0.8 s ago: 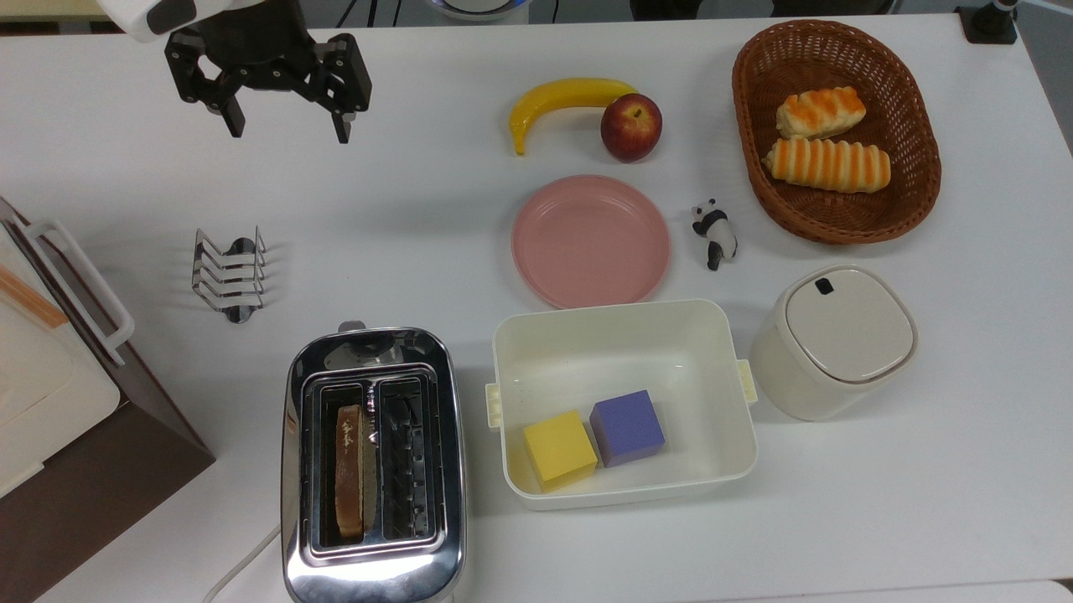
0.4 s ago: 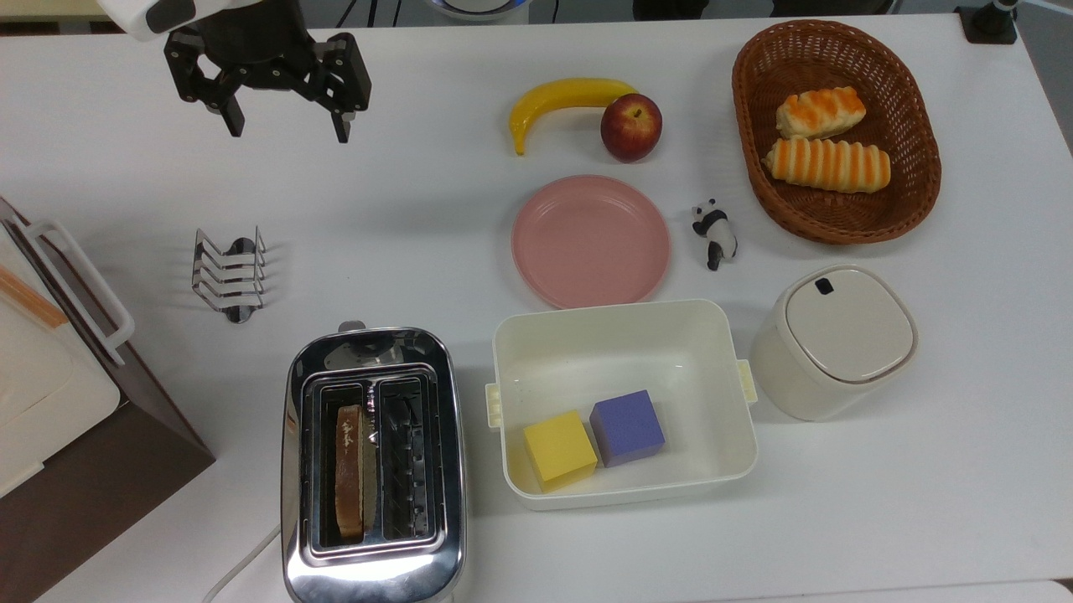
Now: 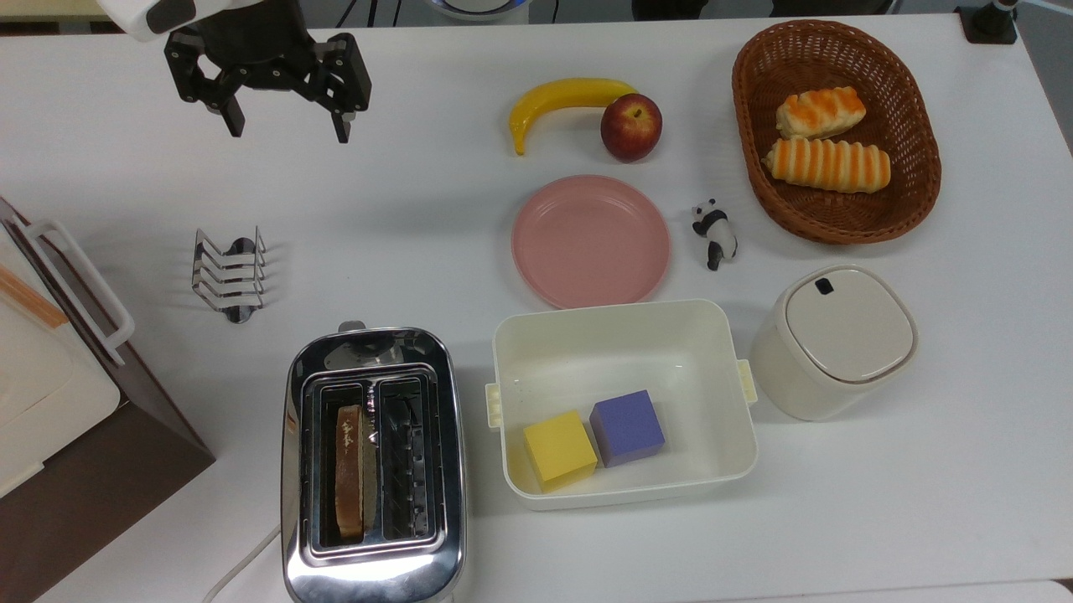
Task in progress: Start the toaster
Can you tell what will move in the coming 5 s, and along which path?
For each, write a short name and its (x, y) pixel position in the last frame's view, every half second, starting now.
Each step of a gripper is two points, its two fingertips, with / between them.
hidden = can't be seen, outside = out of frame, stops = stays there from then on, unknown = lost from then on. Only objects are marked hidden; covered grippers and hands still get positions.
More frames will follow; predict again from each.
gripper: (243, 131)/(340, 136) (244, 131)/(340, 136) (245, 132)/(342, 137) (256, 159)/(353, 161) (260, 222)/(356, 227) (285, 270)/(367, 275) (324, 256)/(325, 256) (338, 263)/(339, 263) (346, 298)/(347, 298) (342, 324)/(342, 324) (345, 331)/(345, 331)

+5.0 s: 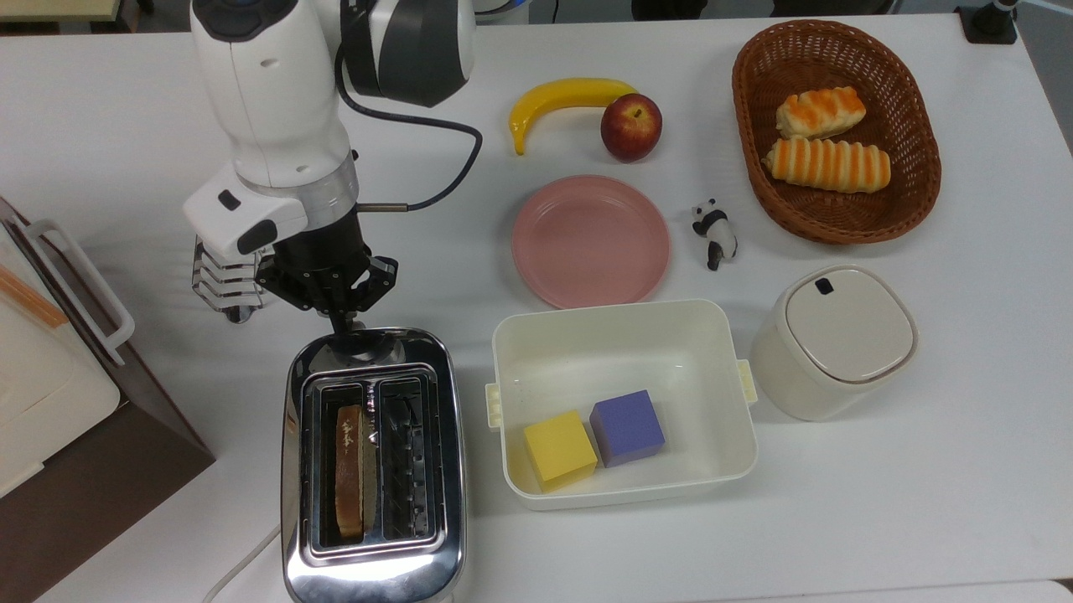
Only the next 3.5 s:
gripper: (344, 331)/(345, 331) (363, 342)/(364, 342) (364, 349)/(365, 349) (364, 352)/(365, 352) (338, 320)/(341, 320) (318, 225)/(342, 226) (267, 184)/(364, 189) (277, 173)/(371, 173)

